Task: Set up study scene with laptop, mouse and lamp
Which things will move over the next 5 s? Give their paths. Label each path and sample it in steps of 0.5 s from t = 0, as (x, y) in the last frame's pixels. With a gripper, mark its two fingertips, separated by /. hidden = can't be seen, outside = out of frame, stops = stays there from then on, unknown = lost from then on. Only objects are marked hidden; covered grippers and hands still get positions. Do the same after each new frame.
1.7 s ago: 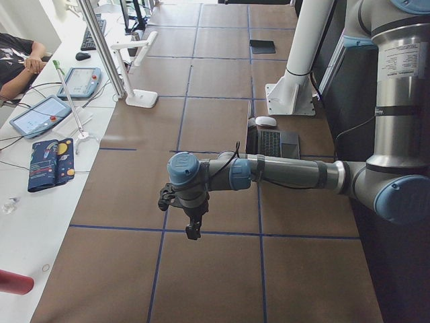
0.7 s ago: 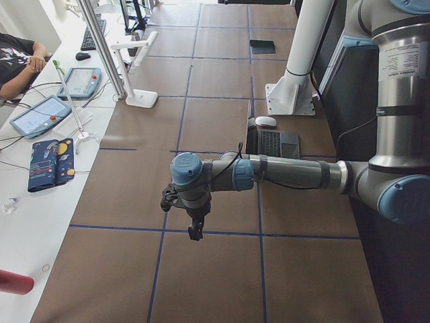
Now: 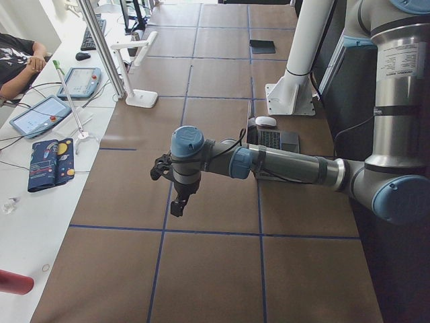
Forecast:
robot's left gripper: (181, 214)/(193, 194) (178, 192)/(194, 175) (190, 146)/(208, 135) (212, 111)/(231, 101) (231, 110)/(250, 104) (234, 123)/(254, 120) (235, 129)/(255, 126) (236, 131)/(254, 128) (242, 133)/(252, 131) (247, 132)/(249, 132) (247, 126)/(248, 125)

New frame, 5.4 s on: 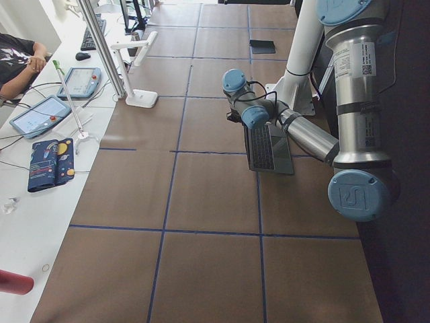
grey laptop: (267, 145) (257, 141) (242, 134) (226, 126) (210, 117) (195, 105) (191, 103) (188, 102) stops
robot's left gripper: (244, 124)/(245, 123) (236, 119)/(237, 118) (221, 110)/(222, 110) (204, 100)/(205, 100) (190, 93)/(191, 93) (177, 80)/(178, 80) (172, 76)/(173, 76) (169, 77)/(171, 77) (161, 78)/(173, 79) (156, 73)/(170, 74) (156, 90)/(172, 91)

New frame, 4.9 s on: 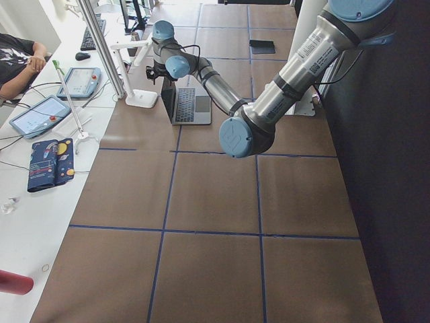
robot's left gripper: (156, 84)/(171, 85) (157, 109)/(176, 109) (158, 136)/(177, 131) (173, 163)/(187, 149) (184, 177)/(196, 161) (184, 175)/(196, 159) (184, 174)/(196, 157) (184, 172)/(196, 156) (184, 171)/(196, 155) stops
robot's right gripper: (228, 7)/(227, 1) (228, 6)/(227, 1) (227, 6)/(225, 0) (225, 6)/(223, 2) (229, 14)/(228, 10) (239, 31)/(239, 27) (249, 42)/(248, 37) (253, 44)/(253, 39) (255, 44)/(254, 39) (255, 44)/(255, 42) (254, 43)/(254, 43)

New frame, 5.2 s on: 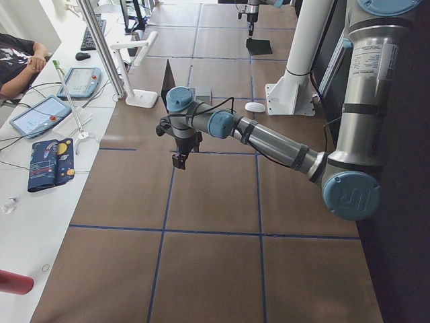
black mouse pad: (259, 47) (247, 49) (232, 59) (219, 64) (207, 68) (194, 72) stops
robot's left gripper: (184, 168)/(196, 153) (184, 167)/(196, 152) (184, 166)/(197, 151) (184, 166)/(196, 150) (184, 165)/(197, 150) (184, 165)/(197, 149) (184, 165)/(196, 150) (186, 155)/(196, 139) (204, 133)/(211, 117) (222, 118)/(223, 104) (237, 114)/(235, 101)
robot's right gripper: (252, 42)/(252, 42) (240, 44)/(240, 43) (226, 51)/(226, 51) (210, 58)/(210, 58) (194, 62)/(194, 62) (189, 64)/(189, 64) (190, 68)/(193, 65) (192, 58)/(195, 52) (199, 40)/(199, 35) (208, 23)/(205, 18) (218, 12)/(213, 7)

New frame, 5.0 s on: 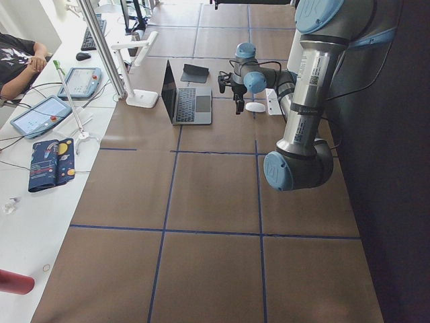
white computer mouse: (255, 107) (255, 107) (255, 107) (255, 107) (255, 107) (255, 107) (255, 106) (255, 105) (244, 97) (233, 89) (222, 81)
robot's left gripper: (238, 114)/(236, 101) (255, 109)/(252, 97) (258, 106)/(257, 94) (255, 108)/(255, 97) (254, 110)/(254, 99) (253, 111)/(254, 100) (254, 112)/(254, 102) (254, 109)/(254, 102) (248, 103)/(248, 96) (236, 96)/(237, 89) (217, 82)/(218, 76)
robot's right gripper: (219, 11)/(214, 6) (225, 9)/(220, 4) (227, 7)/(222, 2) (227, 6)/(222, 1) (228, 5)/outside (229, 5)/outside stops

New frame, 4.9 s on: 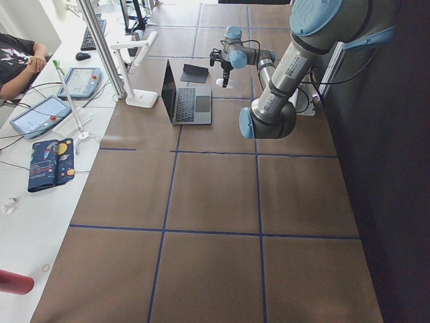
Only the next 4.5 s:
white computer mouse: (225, 83) (213, 76) (202, 70) (199, 68) (201, 68) (201, 70) (202, 71) (202, 71) hidden hidden
robot's left gripper: (224, 87)/(224, 80) (205, 75)/(205, 69) (198, 72)/(198, 66) (197, 72)/(197, 66) (202, 72)/(202, 65) (199, 69)/(200, 59) (193, 66)/(194, 55) (195, 77)/(199, 66) (199, 97)/(206, 86) (195, 114)/(206, 103)

